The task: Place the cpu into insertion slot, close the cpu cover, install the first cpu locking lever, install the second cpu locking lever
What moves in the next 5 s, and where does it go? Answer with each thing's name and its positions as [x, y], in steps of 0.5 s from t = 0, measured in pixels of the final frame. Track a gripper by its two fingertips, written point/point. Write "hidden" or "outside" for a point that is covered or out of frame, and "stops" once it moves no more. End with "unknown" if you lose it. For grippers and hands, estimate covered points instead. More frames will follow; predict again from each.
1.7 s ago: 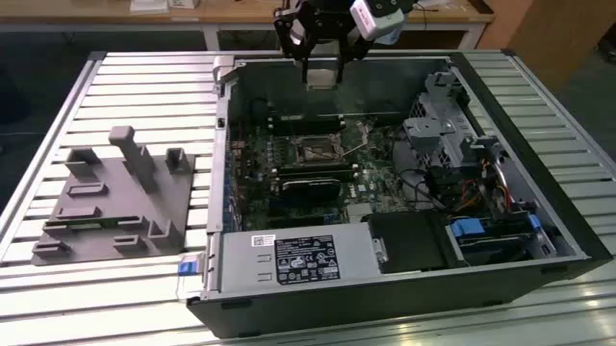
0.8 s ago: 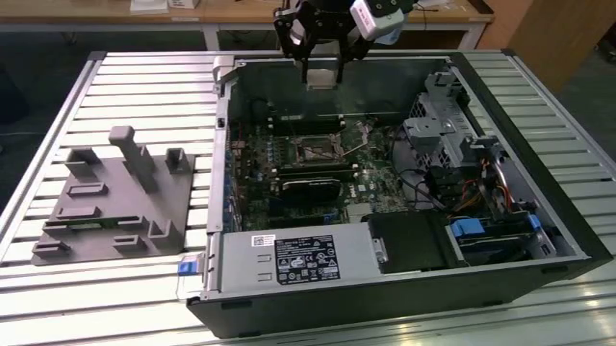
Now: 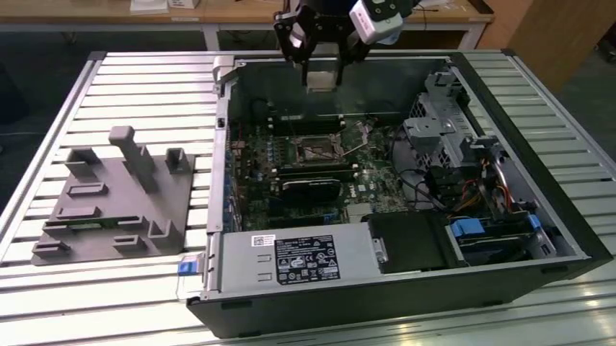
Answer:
silver CPU chip: [321, 82] [320, 86] [320, 90] [319, 94] [319, 98] [320, 102] [320, 107] [321, 111] [322, 115] [322, 119] [322, 122]
gripper: [335, 89]/[307, 89] [334, 92]/[307, 92] [334, 96]/[307, 96] [333, 101]/[306, 101] [332, 105]/[306, 105] [332, 109]/[306, 109] [332, 113]/[306, 113] [333, 116]/[308, 116] [334, 119]/[309, 120] [333, 123]/[309, 123] [333, 126]/[309, 126]

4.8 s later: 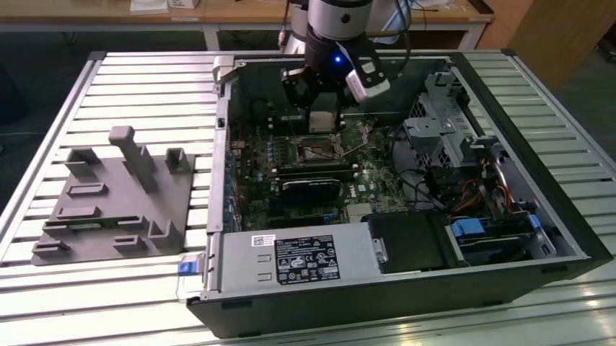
silver CPU chip: [322, 121] [322, 125] [322, 128] [322, 131] [322, 135] [321, 139] stops
gripper: [333, 125]/[309, 125] [333, 128]/[309, 129] [332, 132]/[309, 132] [332, 135]/[309, 135] [332, 138]/[308, 139] [331, 142]/[308, 142] [331, 144]/[308, 145] stops

